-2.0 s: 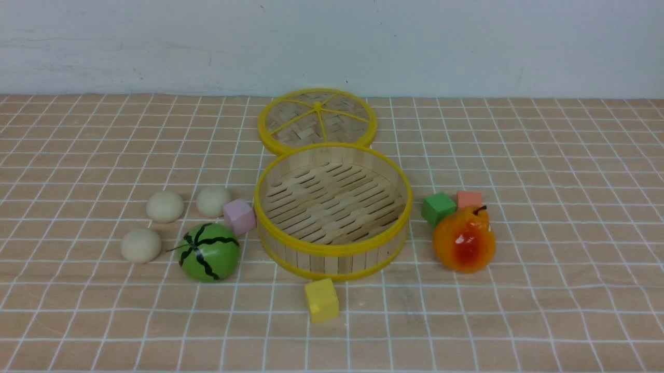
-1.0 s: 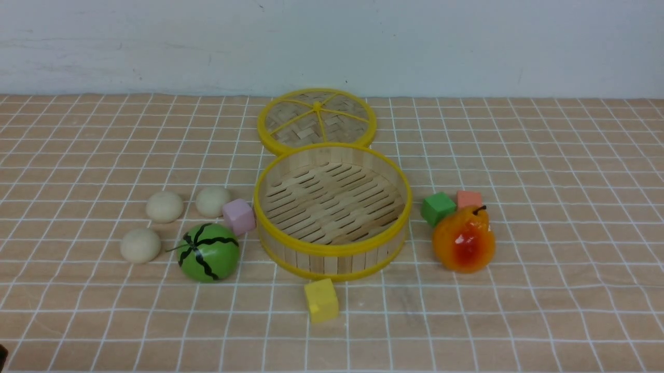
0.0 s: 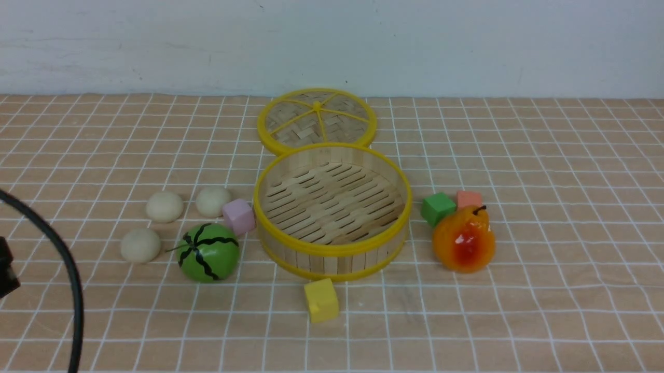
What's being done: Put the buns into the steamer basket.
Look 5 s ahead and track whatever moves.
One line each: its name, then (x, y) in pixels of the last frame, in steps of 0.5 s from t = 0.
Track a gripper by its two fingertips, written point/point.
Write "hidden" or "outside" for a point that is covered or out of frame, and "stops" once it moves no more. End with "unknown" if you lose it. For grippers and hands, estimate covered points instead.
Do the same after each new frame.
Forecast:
white bun: (141, 246) (141, 246) (141, 246) (141, 246) (141, 246) (141, 246) (142, 248) (144, 207) (290, 183) (332, 227) (334, 227)
robot's left gripper: outside/(3, 223) (85, 230)/(100, 224) (124, 203)/(140, 199) (140, 205)/(156, 203) (141, 208)/(158, 207) (140, 210)/(158, 209) (151, 224)/(156, 224) (153, 181)/(153, 180) (304, 149)/(304, 149) (334, 200)/(343, 200) (273, 122)/(308, 123)

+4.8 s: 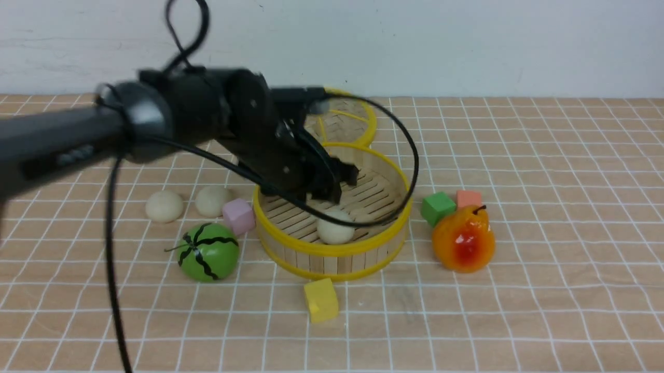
white bun: (214, 201) (214, 201) (213, 202) (214, 193) (229, 145) (275, 157) (329, 183) stops
robot's left gripper: (317, 178)/(348, 179) (196, 135)/(224, 130) (214, 163)/(235, 159) (212, 180)/(229, 177) (224, 140)/(224, 140) (333, 144)/(335, 144) (313, 154)/(341, 151) (153, 106)/(186, 107) (143, 163)/(159, 157) (161, 181)/(178, 175) (173, 187)/(178, 185)

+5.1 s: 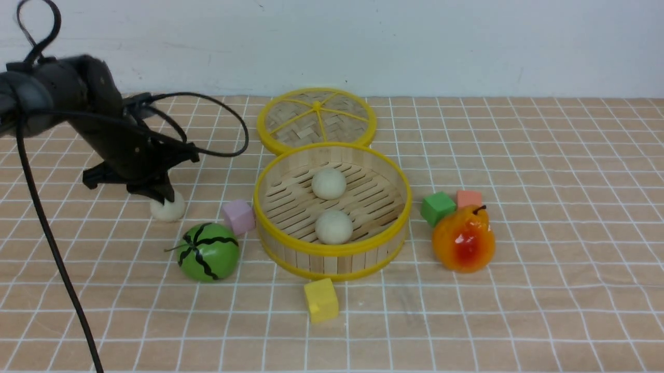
white bun: (168, 205) (279, 176) (288, 197) stops
robot's left gripper: (178, 182)/(178, 182) (281, 150)/(281, 150) (287, 169)/(300, 167) (233, 31)/(261, 29) (90, 31)/(90, 31) (44, 268)/(44, 268) (0, 182)/(0, 182) outside outside stops

